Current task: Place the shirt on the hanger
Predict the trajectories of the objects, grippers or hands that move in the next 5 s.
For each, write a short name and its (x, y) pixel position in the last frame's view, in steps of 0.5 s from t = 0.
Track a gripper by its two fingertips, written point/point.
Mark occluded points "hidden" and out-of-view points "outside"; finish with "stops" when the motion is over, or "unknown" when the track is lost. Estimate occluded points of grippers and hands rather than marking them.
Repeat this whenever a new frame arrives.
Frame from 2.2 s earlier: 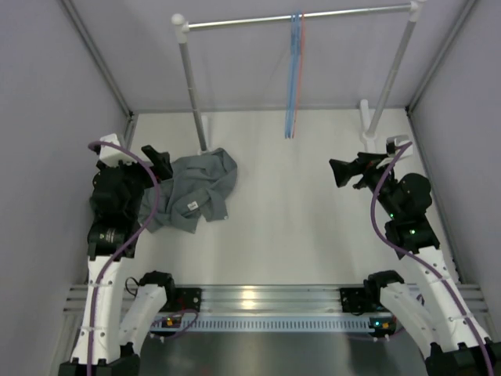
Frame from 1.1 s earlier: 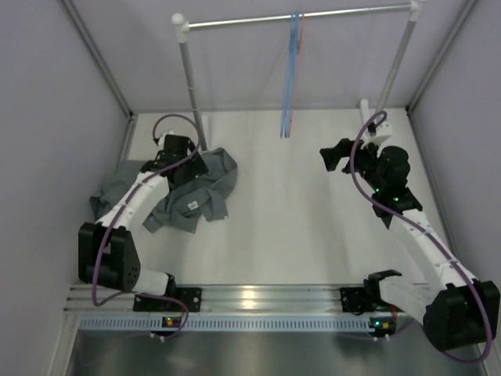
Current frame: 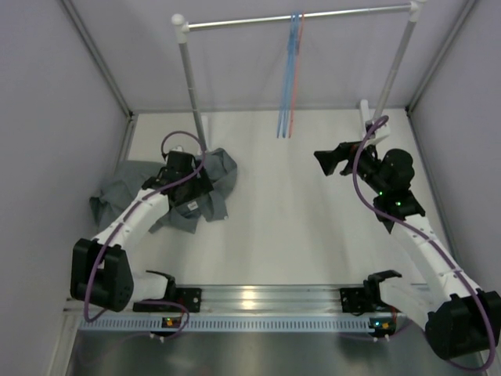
grey shirt: (166, 190) (166, 190) (166, 190) (167, 190) (184, 199) (227, 225) (242, 230) stops
robot's left gripper: (190, 198)/(211, 188) (201, 198)/(220, 188) (206, 197)/(220, 190) (215, 191)/(215, 191) (264, 192)/(264, 192) (333, 210)/(333, 210) (286, 199)/(288, 199) (258, 193)/(284, 191) (254, 227)/(275, 221) (271, 227)/(275, 226) (264, 202)/(264, 202)
robot's right gripper: (315, 152)/(338, 144) (316, 151)/(340, 144) (317, 152)/(341, 144) (320, 150)/(345, 144) (324, 150)/(350, 144) (332, 165)/(359, 157) (332, 168)/(359, 162) (324, 172)/(348, 167) (319, 178)/(342, 172) (310, 188)/(330, 181) (289, 207)/(306, 194)

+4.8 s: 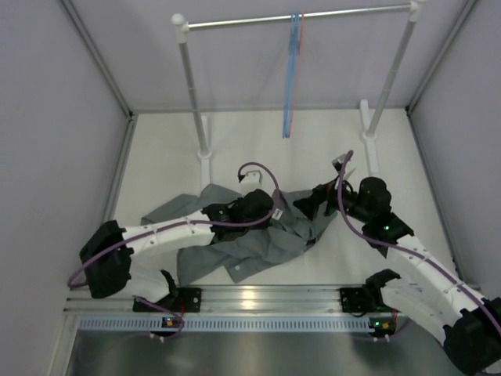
grey shirt: (243, 230) (246, 226) (251, 221) (257, 217) (274, 203) (276, 222) (279, 218) stops
robot's left gripper: (269, 216)/(269, 216) (256, 189)/(256, 189) (259, 164)/(259, 164) (255, 157)/(255, 157) (257, 125)/(257, 125) (254, 181)/(254, 181) (254, 173)/(254, 173) (260, 173)/(260, 173) stops
robot's right gripper: (294, 201)/(312, 189) (290, 195)/(309, 181) (280, 190)/(298, 177) (302, 158)/(302, 157) (306, 143)/(307, 143) (302, 188)/(303, 188) (291, 177)/(312, 172) (320, 115)/(348, 113) (294, 91)/(314, 90) (296, 93)/(310, 93) (296, 98)/(305, 98)

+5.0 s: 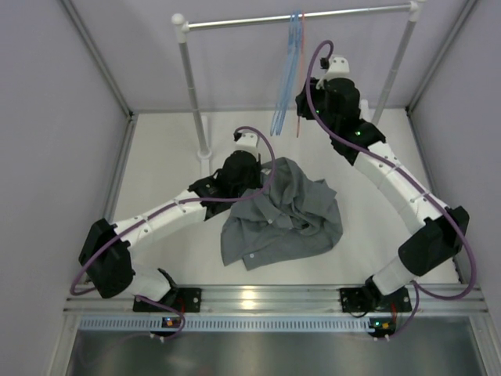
grey shirt: (279, 216) (279, 216) (279, 216) (279, 216) (279, 216) (279, 215) (280, 213) (277, 211) (275, 210) (273, 211) (268, 204)
pink wire hanger: (301, 75) (311, 73) (323, 63) (331, 72) (345, 83) (361, 94) (354, 110) (341, 161) (328, 187) (311, 193) (300, 174)
robot's left gripper: (259, 170)/(259, 170) (258, 171)/(258, 171) (258, 171)/(258, 171) (257, 170)/(257, 170) (257, 170)/(257, 170) (258, 168)/(258, 168) (263, 162)/(263, 162) (251, 159)/(251, 159) (251, 158)/(251, 158) (261, 158)/(261, 158) (269, 152)/(269, 152)
robot's right gripper: (296, 98)/(305, 98) (309, 93)/(309, 93) (330, 73)/(330, 73) (340, 86)/(340, 86) (354, 77)/(354, 77) (373, 107)/(373, 107) (389, 136)/(390, 135) (360, 178)/(360, 177) (356, 198)/(356, 197) (331, 199)/(331, 199) (318, 182)/(318, 182)

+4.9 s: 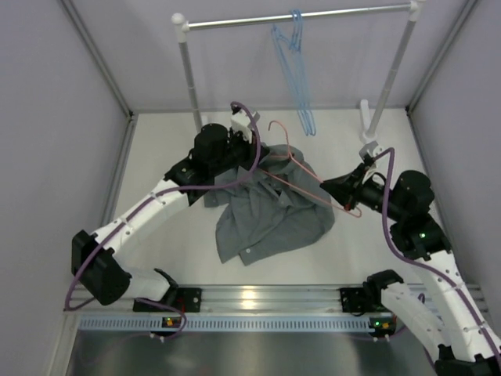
grey shirt: (269, 204) (258, 197) (239, 185) (237, 199) (238, 201) (237, 199) (236, 198) (236, 199) (238, 193) stops
pink wire hanger: (302, 175) (286, 171) (279, 154) (268, 163) (262, 172) (256, 164) (253, 162) (258, 159) (261, 152) stops
robot's left gripper: (268, 151)/(268, 151) (252, 139)/(252, 139) (256, 115)/(256, 115) (242, 145)/(242, 145) (241, 152)/(241, 152) (243, 144)/(243, 144) (243, 143)/(243, 143) (239, 143)/(249, 144) (188, 141)/(219, 139) (203, 154)/(229, 159) (208, 143)/(229, 147)
robot's right gripper: (321, 182)/(321, 182) (306, 182)/(306, 182) (308, 164)/(308, 164) (299, 160)/(299, 160) (291, 172)/(291, 172) (283, 167)/(283, 166) (281, 165)/(281, 165) (283, 165)/(283, 165) (281, 158)/(281, 158) stops

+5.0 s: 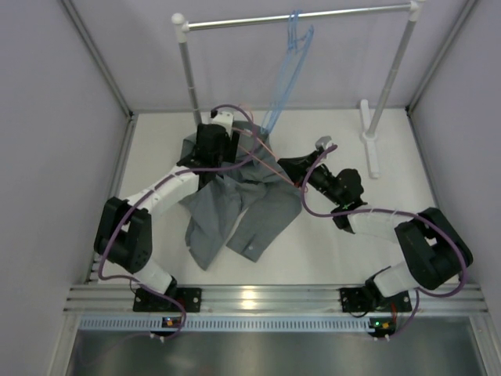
grey shirt: (236, 191) (236, 191) (236, 191) (236, 190) (233, 190) (232, 193) (231, 195) (231, 197) (232, 200) stops
pink wire hanger: (258, 151) (258, 151) (256, 149) (255, 149) (254, 156) (252, 160) (252, 160) (249, 164) (246, 168) (244, 164) (243, 170)
robot's left gripper: (208, 144)/(229, 148) (210, 135)/(228, 137) (219, 140)/(219, 140) (230, 127)/(230, 127) (231, 132)/(231, 132) (229, 146)/(231, 147) (204, 140)/(228, 146) (199, 149)/(217, 167) (206, 144)/(219, 163) (211, 142)/(214, 148) (228, 148)/(231, 153)
robot's right gripper: (278, 160)/(279, 159) (278, 160)/(278, 160) (277, 158)/(277, 158) (274, 156)/(274, 156) (278, 168)/(278, 167) (277, 169)/(278, 169) (277, 167)/(278, 167) (274, 170)/(274, 170) (271, 173)/(271, 173) (270, 172)/(270, 171) (268, 171)/(268, 171)

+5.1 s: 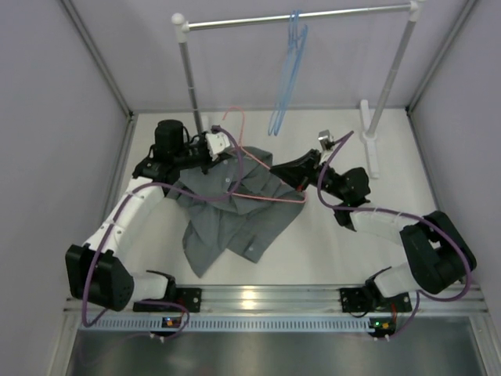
grey shirt: (232, 204) (225, 205) (222, 204) (219, 205) (219, 206) (225, 208) (240, 203) (251, 201) (260, 200) (264, 200) (268, 201)
pink wire hanger: (243, 173) (232, 158) (226, 151) (228, 153) (228, 158) (233, 167) (239, 166) (242, 160) (249, 162) (248, 162) (252, 160)
robot's left gripper: (231, 154)/(231, 155) (222, 153)/(223, 154) (206, 146)/(207, 147) (207, 148)/(208, 150) (207, 151)/(208, 152) (213, 161)/(214, 162) (215, 159)/(215, 160) (215, 152)/(216, 153) (235, 153)/(235, 154) (237, 152)/(238, 154) (233, 148)/(234, 149)
robot's right gripper: (270, 168)/(270, 168) (272, 162)/(275, 154) (302, 155)/(316, 140) (255, 202)/(273, 191) (250, 172)/(260, 169) (299, 156)/(300, 155) (313, 144)/(313, 144) (317, 144)/(318, 144) (276, 127)/(276, 127) (246, 142)/(257, 134) (299, 129)/(326, 106)

